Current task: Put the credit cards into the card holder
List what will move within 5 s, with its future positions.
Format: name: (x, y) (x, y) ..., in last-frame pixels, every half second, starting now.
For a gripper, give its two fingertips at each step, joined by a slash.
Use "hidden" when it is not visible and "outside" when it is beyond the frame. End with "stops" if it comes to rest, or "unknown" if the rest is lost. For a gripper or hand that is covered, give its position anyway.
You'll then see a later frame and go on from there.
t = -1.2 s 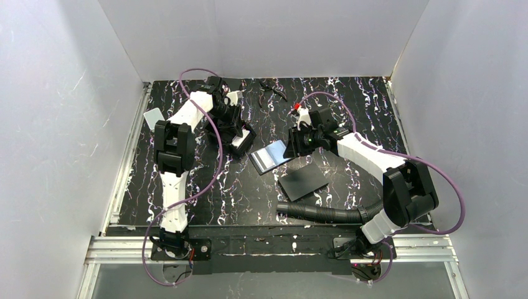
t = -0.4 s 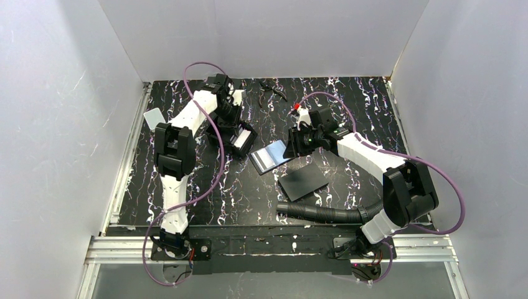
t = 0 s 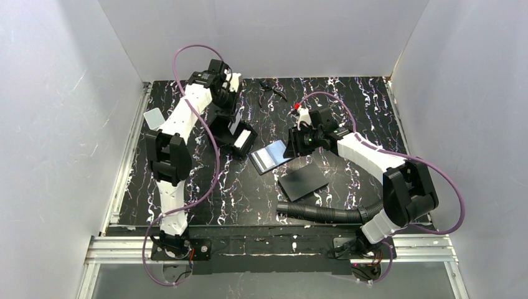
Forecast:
light grey credit card: (235, 124) (258, 136) (265, 154) (266, 162) stops
robot's left gripper: (236, 120)/(236, 120) (257, 134)/(257, 134) (266, 151)/(266, 151) (265, 160)/(265, 160) (270, 155)/(270, 155) (268, 160)/(268, 160) (268, 157)/(268, 157) stops

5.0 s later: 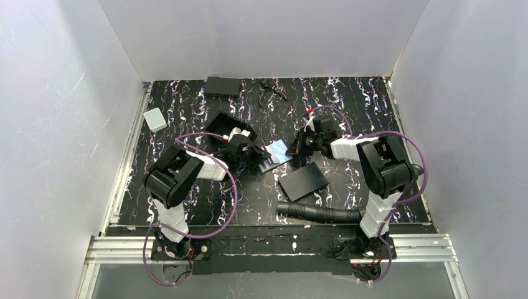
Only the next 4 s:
robot's left gripper: (270, 155)/(270, 155) (270, 155)/(270, 155) (271, 157)/(276, 152) (267, 158)/(278, 151) (271, 157)/(282, 149) (271, 157)/(284, 150) (271, 157)/(287, 149) (272, 157)/(288, 149) (269, 160)/(287, 153)

